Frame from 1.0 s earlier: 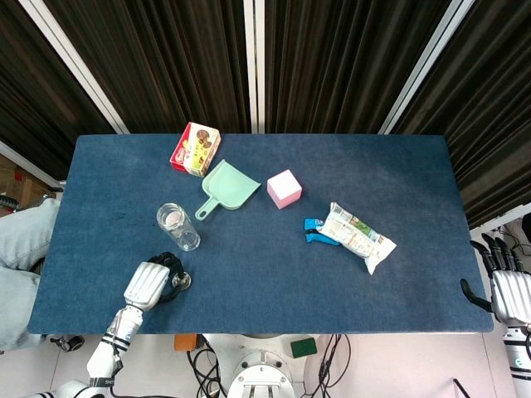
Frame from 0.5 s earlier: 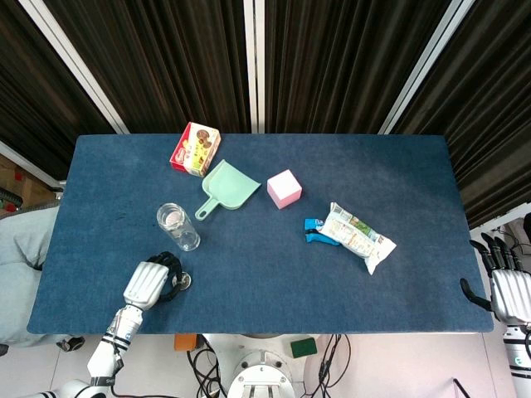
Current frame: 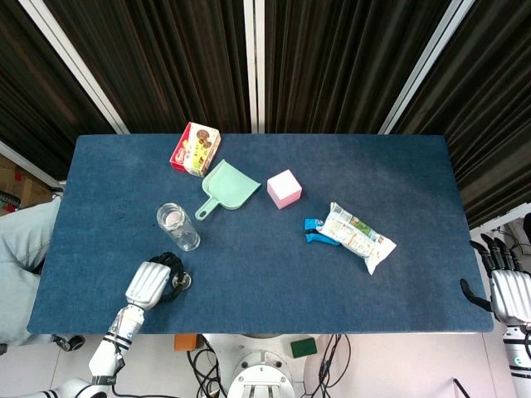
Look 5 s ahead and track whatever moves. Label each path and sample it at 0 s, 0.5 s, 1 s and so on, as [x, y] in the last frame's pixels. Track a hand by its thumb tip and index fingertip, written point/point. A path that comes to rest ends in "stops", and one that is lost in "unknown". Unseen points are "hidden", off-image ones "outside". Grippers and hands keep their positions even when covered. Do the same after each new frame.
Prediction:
small round metal strainer: [182, 281] [183, 281] [170, 280] [97, 248] [112, 218] [150, 211] [164, 212] [169, 214] stops
left robot hand: [181, 285]/[181, 277] [180, 284]/[180, 278] [168, 284]/[168, 277] [95, 252]/[94, 246] [110, 223]/[108, 217] [148, 214]/[147, 208] [162, 214]/[162, 208] [166, 216]/[166, 209] [168, 216]/[168, 211] [168, 216]/[168, 211] [173, 223]/[168, 180]

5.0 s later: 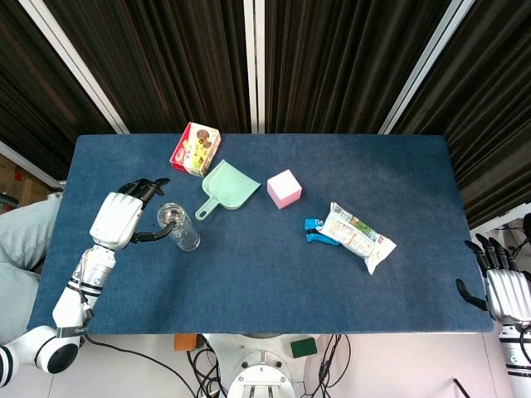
left robot hand: [173, 223]/[168, 180] [172, 243]/[165, 211] [176, 246]/[166, 217] [178, 248]/[166, 221] [179, 249]/[167, 222] [183, 250]/[169, 222] [185, 252]/[171, 222] [188, 254]/[174, 222] [190, 254]/[175, 222] [189, 254]/[174, 222] [180, 251]/[168, 217]

